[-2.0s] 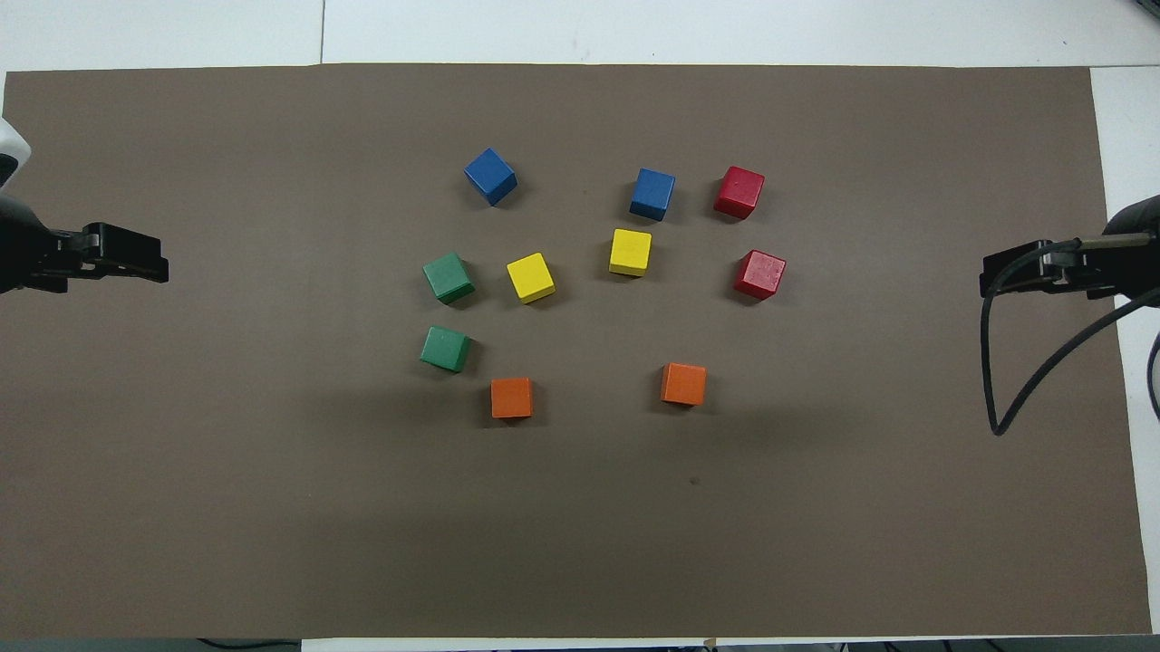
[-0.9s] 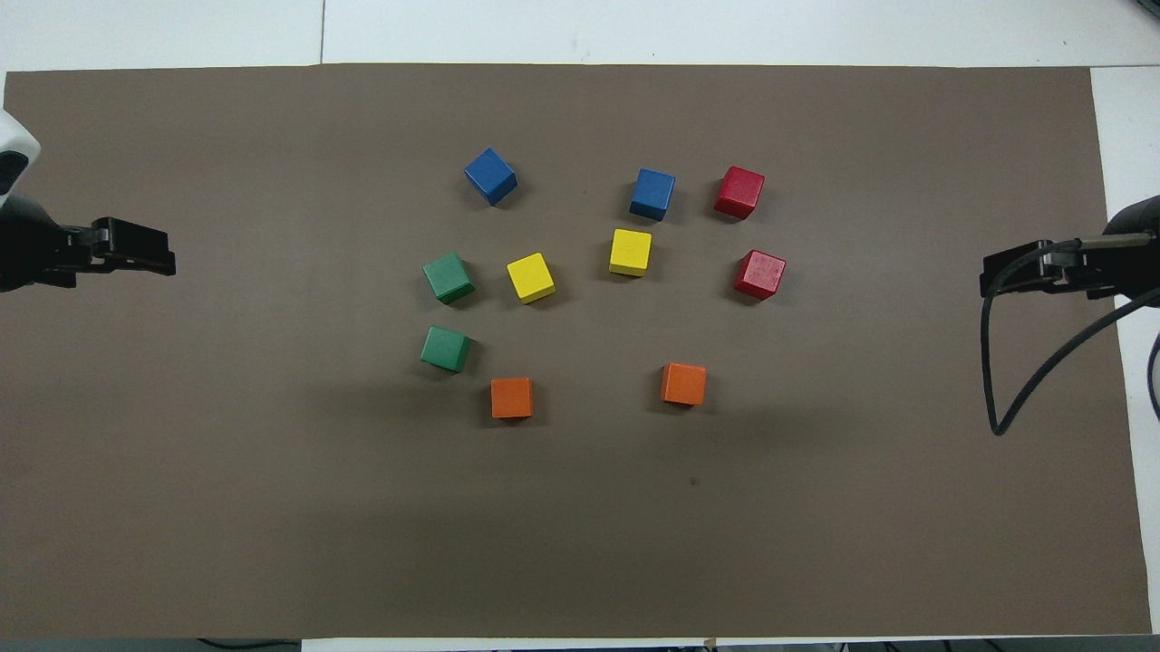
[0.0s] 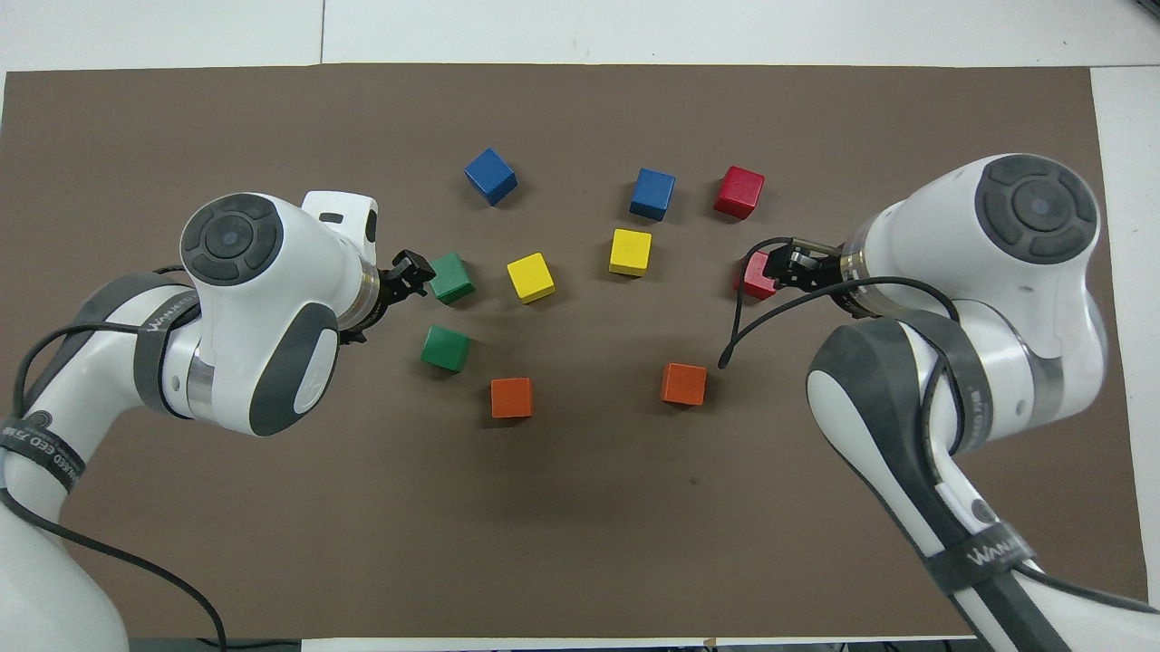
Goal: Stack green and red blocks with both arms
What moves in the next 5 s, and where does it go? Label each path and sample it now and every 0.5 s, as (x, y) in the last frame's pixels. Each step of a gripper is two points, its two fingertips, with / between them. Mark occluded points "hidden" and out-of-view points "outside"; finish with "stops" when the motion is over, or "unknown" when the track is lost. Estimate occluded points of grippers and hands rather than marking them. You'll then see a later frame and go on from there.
green block: (444, 348) (444, 348) (444, 348) (444, 348) (444, 348) (444, 348) (415, 355) (229, 308) (209, 294) (226, 299) (232, 297)
red block: (759, 273) (759, 273) (759, 273) (759, 273) (795, 271) (886, 266) (921, 271) (923, 270) (923, 270) hidden (923, 270)
robot's left gripper: (414, 286)/(358, 329) (418, 300)/(379, 355) (422, 305)/(388, 362) (434, 310)/(402, 365) (450, 314)/(419, 370) (450, 326)/(427, 367) (422, 334)/(393, 359) (243, 294)/(202, 300) (234, 285)/(196, 287) (245, 290)/(207, 290) (247, 291)/(211, 292)
robot's right gripper: (854, 310)/(782, 283) (822, 293)/(758, 267) (802, 289)/(743, 264) (782, 289)/(745, 273) (779, 286)/(746, 273) (920, 271)/(881, 269) (942, 277)/(905, 277) (952, 273)/(895, 273) (965, 235)/(893, 236) (852, 222)/(783, 204) (795, 196)/(733, 175)

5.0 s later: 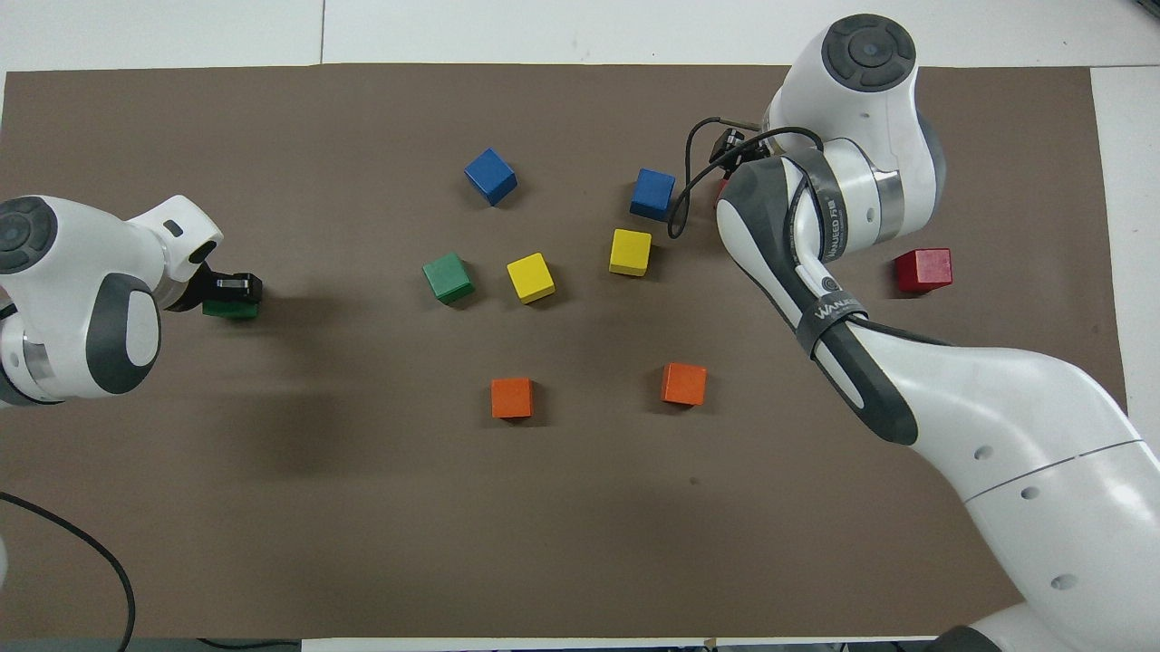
green block: (448, 277) (448, 277) (448, 277) (448, 277) (448, 278) (449, 280) (427, 278) (291, 271) (203, 274) (185, 281) (193, 285)
red block: (738, 192) (738, 192) hidden hidden (764, 193) (877, 211) (929, 245) (939, 255) stops
robot's left gripper: (248, 291)/(211, 292) (254, 277)/(189, 279) (361, 203)/(294, 231) (447, 217)/(387, 247) (461, 241)/(408, 274) (471, 252)/(419, 286) (445, 265)/(413, 283) (311, 254)/(267, 263) (200, 267)/(158, 266) (217, 274)/(177, 274) (219, 281)/(179, 281)
robot's right gripper: (795, 195)/(732, 175) (783, 195)/(723, 175) (764, 191)/(709, 171) (749, 201)/(716, 189) (773, 194)/(738, 186) (922, 227)/(882, 227) (953, 256)/(914, 259) (953, 258)/(915, 259) (968, 258)/(902, 258) (1003, 244)/(928, 247) (1060, 269)/(967, 278)

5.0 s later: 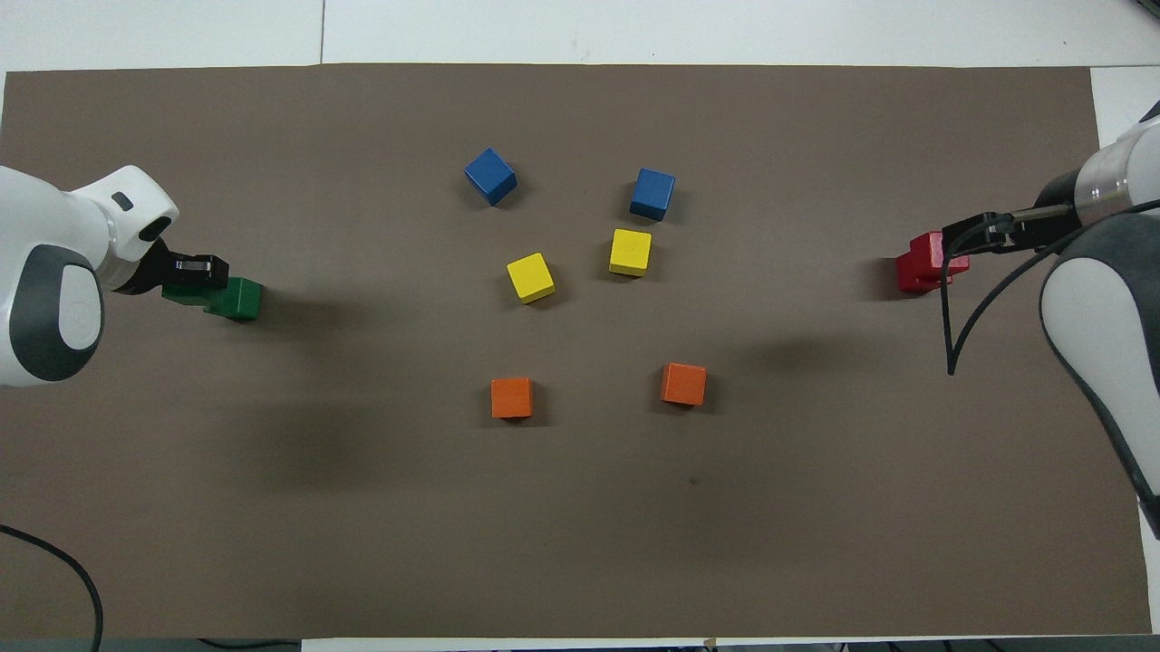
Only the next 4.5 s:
robot's left gripper: (218, 281)/(179, 281) (226, 284)/(187, 285) (234, 287)/(183, 287) (210, 279)/(137, 280) (124, 313)/(30, 315) (163, 321)/(70, 321) (155, 319)/(61, 322) (139, 304)/(41, 307) (130, 301)/(30, 305) (130, 301)/(29, 305)
robot's right gripper: (1053, 265)/(962, 273) (1081, 298)/(985, 306) (1077, 291)/(980, 297) (1063, 288)/(967, 294) (1067, 288)/(970, 294) (1074, 291)/(975, 297) (1072, 289)/(976, 295) (1075, 279)/(978, 285) stops

